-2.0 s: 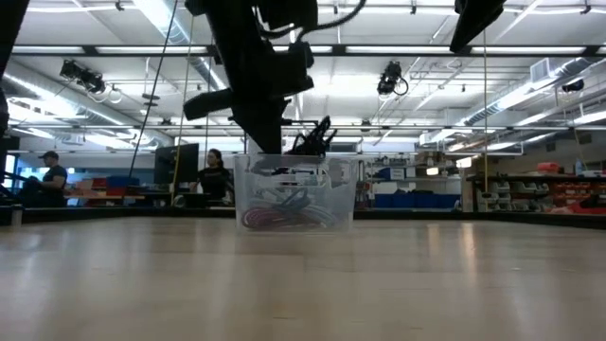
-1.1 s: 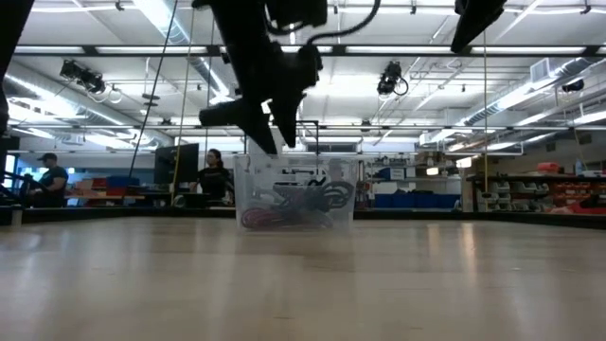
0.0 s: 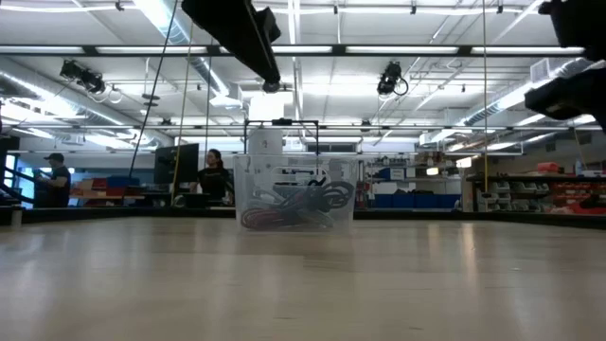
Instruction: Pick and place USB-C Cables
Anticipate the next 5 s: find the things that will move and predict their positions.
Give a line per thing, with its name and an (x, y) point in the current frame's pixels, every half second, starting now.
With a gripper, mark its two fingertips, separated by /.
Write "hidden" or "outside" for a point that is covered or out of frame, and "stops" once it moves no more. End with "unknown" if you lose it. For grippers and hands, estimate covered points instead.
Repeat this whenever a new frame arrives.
teal braided cable bundle: hidden hidden hidden hidden (501, 163) (376, 98) (320, 118) (295, 170) (291, 199) stops
robot's left gripper: (276, 78)/(268, 69) (261, 64)/(250, 51) (254, 56)/(243, 42) (260, 59)/(251, 47) (241, 85)/(232, 83) (188, 97)/(184, 102) (170, 79)/(164, 82) (180, 63)/(177, 63) (184, 61)/(181, 60) (217, 48)/(220, 48) (255, 51)/(260, 45)
robot's right gripper: outside outside outside outside (546, 190)/(542, 189) (364, 95)/(363, 94) (310, 110)/(308, 108) (301, 171)/(298, 169) (305, 179)/(295, 171) (296, 127)/(292, 120) (334, 149)/(333, 149)

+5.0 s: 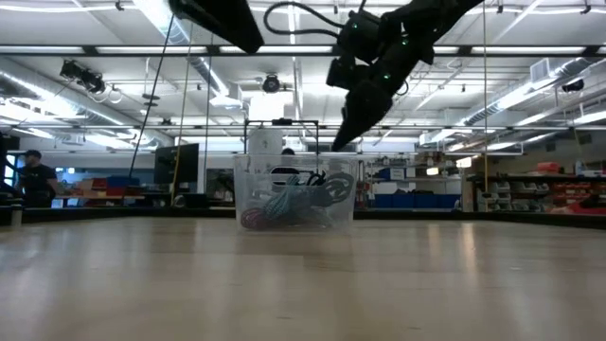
clear plastic bin: (295, 193) (295, 193) (298, 194) (318, 194) (312, 190) stops
black cable bundle with red strap: (314, 194) (314, 194) (319, 194) (338, 193) (328, 190) (321, 187) (319, 187) (321, 190) stops
teal braided cable bundle: (291, 199) (291, 199) (294, 199) (308, 200) (294, 198) (286, 196) (285, 195) (287, 198) stops
red cable bundle: (278, 218) (278, 218) (282, 218) (301, 218) (296, 217) (295, 214) (300, 213) (303, 214) stops
white cable bundle: (311, 216) (311, 216) (315, 216) (341, 217) (338, 216) stops
robot's left gripper: (255, 51)/(260, 45) (270, 49)/(277, 43) (270, 62)/(274, 60) (265, 67)/(268, 68) (273, 83)/(274, 87) (264, 98)/(253, 91) (247, 182)/(232, 183) (268, 151)/(258, 153) (275, 131)/(265, 132) (273, 119)/(261, 117) (275, 178)/(264, 180)
robot's right gripper: (334, 149)/(333, 149) (314, 173)/(313, 172) (324, 184)/(323, 183) (368, 185)/(368, 185) (383, 186)/(385, 187) (379, 186)/(380, 186) stops

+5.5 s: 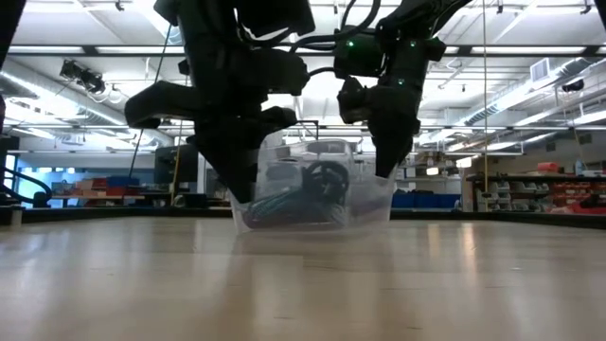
clear plastic bin: (312, 188) (314, 186) (324, 186) (334, 189) (339, 193) (330, 193) (333, 193) (330, 191) (337, 193) (344, 195) (346, 195)
black cable bundle with red strap: (321, 189) (320, 188) (322, 188) (325, 192) (328, 196) (324, 197) (328, 197) (327, 196) (331, 197) (336, 199) (337, 199)
teal braided cable bundle: (289, 200) (294, 194) (319, 183) (337, 179) (342, 182) (339, 184) (341, 186) (337, 184) (343, 184) (348, 185) (349, 185)
red cable bundle: (309, 212) (317, 210) (338, 209) (348, 212) (347, 217) (339, 220) (341, 219) (341, 217) (345, 218) (349, 219) (350, 219)
white cable bundle: (333, 214) (332, 213) (328, 213) (320, 215) (311, 218) (304, 218) (307, 218) (306, 215) (311, 217) (317, 218) (318, 219)
robot's left gripper: (252, 201)/(250, 201) (248, 202)/(247, 202) (236, 203)/(235, 203) (244, 202)/(242, 203) (256, 201)/(254, 201) (259, 200)/(258, 200) (261, 200)/(257, 201) (267, 191)/(263, 192) (271, 190)/(265, 191) (283, 186)/(251, 194) (282, 115)/(258, 128)
robot's right gripper: (380, 181)/(381, 185) (352, 136)/(351, 145) (389, 135)/(376, 138) (411, 134)/(393, 136) (440, 131)/(418, 132) (441, 130)/(418, 130) (432, 139)/(409, 138) (420, 150)/(400, 147) (421, 148)/(400, 146) (423, 148)/(402, 146) (431, 139)/(415, 137)

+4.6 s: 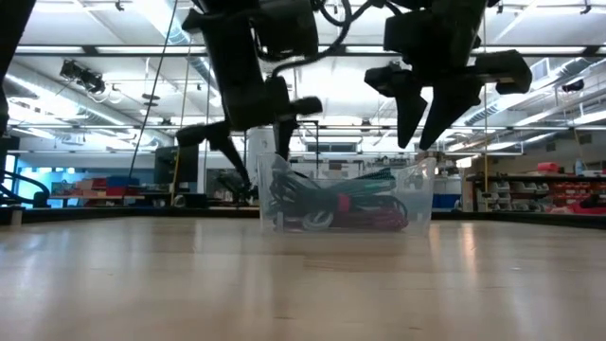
clear plastic bin: (346, 195) (346, 195) (346, 195) (346, 195) (343, 195) (338, 195) (333, 195) stops
black cable bundle with red strap: (337, 199) (337, 199) (337, 199) (337, 199) (335, 199) (331, 199) (327, 199) stops
teal braided cable bundle: (349, 185) (349, 185) (349, 185) (349, 185) (348, 185) (343, 185) (338, 186) stops
red cable bundle: (350, 219) (350, 219) (350, 219) (350, 219) (349, 219) (344, 218) (340, 218) stops
white cable bundle: (318, 219) (318, 219) (318, 219) (318, 219) (316, 219) (311, 218) (305, 217) stops
robot's left gripper: (285, 177)/(252, 188) (269, 115)/(250, 125) (224, 134)/(215, 136) (213, 178)/(206, 182) (230, 195)/(229, 196) (250, 193)/(250, 193) (257, 196)/(257, 196) (258, 196)/(258, 196) (257, 196)/(257, 196) (255, 196)/(254, 197) (254, 183)/(253, 184)
robot's right gripper: (422, 150)/(403, 147) (434, 136)/(421, 136) (461, 162)/(451, 162) (437, 174)/(430, 174) (437, 185)/(435, 184) (419, 197)/(419, 197) (413, 226)/(413, 226) (409, 224)/(409, 224) (407, 224)/(407, 224) (409, 224)/(408, 224) (413, 205)/(413, 205)

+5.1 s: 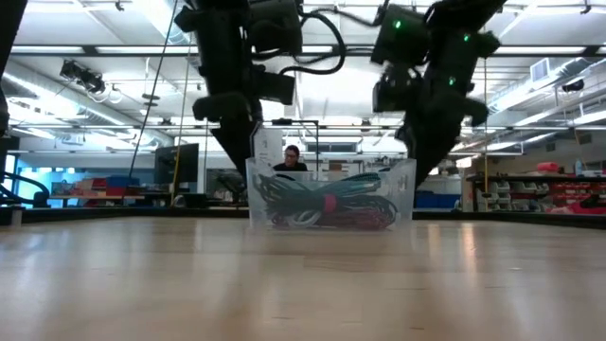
robot's left gripper: (252, 178)/(251, 178) (237, 160)/(236, 162) (291, 55)/(292, 54) (243, 37)/(242, 34) (199, 55)/(198, 54) (185, 73)/(184, 73) (155, 52)/(155, 52) (157, 78)/(157, 77) (154, 72)/(153, 72) stops
robot's right gripper: (411, 191)/(411, 191) (428, 127)/(427, 128) (434, 9)/(434, 10) (485, 1)/(485, 1) (503, 25)/(503, 26) (499, 57)/(498, 57) (495, 62)/(494, 63) (492, 64)/(491, 64) (489, 69)/(488, 70) stops

